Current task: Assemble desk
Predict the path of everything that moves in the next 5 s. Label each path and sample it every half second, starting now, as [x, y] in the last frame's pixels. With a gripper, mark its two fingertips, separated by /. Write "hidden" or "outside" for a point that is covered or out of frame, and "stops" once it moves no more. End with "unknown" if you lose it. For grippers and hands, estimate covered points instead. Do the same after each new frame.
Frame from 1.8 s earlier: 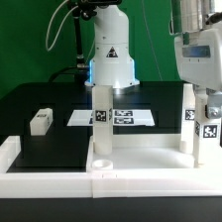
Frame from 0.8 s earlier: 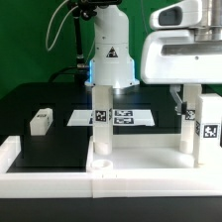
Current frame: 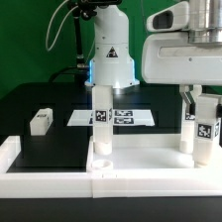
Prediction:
gripper: [198, 115]/[218, 116] [201, 113]/[209, 117] [195, 111]/outside [185, 114]/outside [195, 115]/outside [204, 114]/outside [219, 116]/outside [204, 115]/outside [196, 116]/outside [193, 119]/outside [202, 120]/outside

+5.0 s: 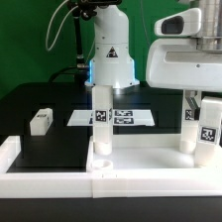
white desk leg: [209, 133] [208, 133] [208, 133] [208, 133] [207, 134] [207, 134] [207, 134] [205, 134] [204, 134] [202, 134] [200, 134]
white desk top: [155, 158] [155, 158] [155, 158] [155, 158] [155, 158] [155, 158] [154, 158] [152, 157] [150, 156] [148, 155] [147, 155]
gripper: [202, 120]/outside [203, 119]/[218, 123] [210, 120]/[214, 124] [212, 120]/[210, 125] [209, 118]/[217, 127] [200, 119]/outside [189, 121]/outside [199, 122]/[216, 125] [204, 121]/[209, 126] [198, 121]/[196, 126] [195, 109]/[195, 118]

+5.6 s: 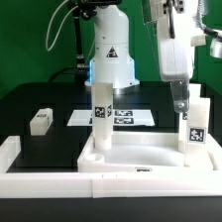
gripper: [184, 102]/[183, 110] [145, 86]/[152, 88] [116, 77]/[137, 75] [73, 76]/[103, 71] [64, 76]/[96, 71] [28, 99]/[58, 96] [27, 100]/[57, 97] [15, 112]/[44, 106] [20, 115]/[49, 113] [21, 117]/[49, 116] [24, 121]/[49, 122]

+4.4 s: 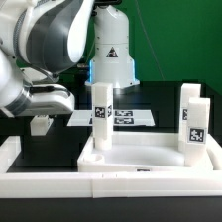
white desk leg: [42, 121] [42, 121] [41, 122] [41, 116] [42, 94] [39, 100] [42, 93] [50, 89] [70, 96] [82, 99] [89, 107]
gripper: [20, 117]/[49, 116] [23, 121]/[50, 122] [30, 122]/[43, 122] [30, 122]/[42, 122] [32, 90]/[45, 89] [33, 92]/[47, 91] [25, 68]/[40, 67] [42, 69]/[59, 69] [55, 72]/[72, 73] [70, 76]/[88, 77] [80, 82]/[98, 82]

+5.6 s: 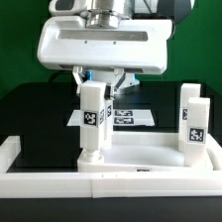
white desk leg: [197, 134] [197, 134] [197, 134] [197, 134] [197, 134] [197, 134] [196, 134] [195, 133] [190, 134] stops
white desk leg: [93, 120] [92, 108] [94, 105] [77, 95] [85, 108] [92, 114] [94, 120] [93, 126] [89, 126] stops
white desk top: [145, 154] [145, 154] [145, 154] [145, 154] [145, 154] [145, 154] [145, 154] [143, 154] [140, 154] stops
gripper: [86, 96]/[105, 98] [85, 86]/[103, 87] [85, 83]/[104, 83] [66, 68]/[84, 68] [76, 85]/[94, 85] [87, 94]/[105, 95] [86, 96]/[104, 97] [85, 106]/[103, 106] [80, 105]/[103, 107] [72, 106]/[111, 108] [74, 99]/[114, 99]

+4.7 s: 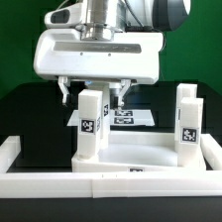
white desk leg: [190, 134] [190, 134] [191, 134] [193, 134] [198, 131] [203, 129] stops
white desk leg: [89, 126] [89, 126] [89, 126] [89, 126] [94, 127] [100, 129] [100, 129] [100, 129] [102, 130] [100, 131] [96, 131]
white desk top: [140, 154] [140, 154] [141, 154] [142, 154] [145, 154] [149, 154] stops
white desk leg: [185, 116] [185, 116] [185, 115] [186, 115] [184, 114] [181, 112] stops
gripper: [71, 106]/[112, 108] [74, 96]/[115, 94] [68, 109]/[108, 107] [80, 109]/[96, 109] [89, 109]/[98, 112] [98, 112]/[99, 115] [96, 112]/[116, 117] [86, 114]/[122, 113] [91, 116]/[123, 114] [106, 115]/[109, 115] [108, 113]/[108, 113]

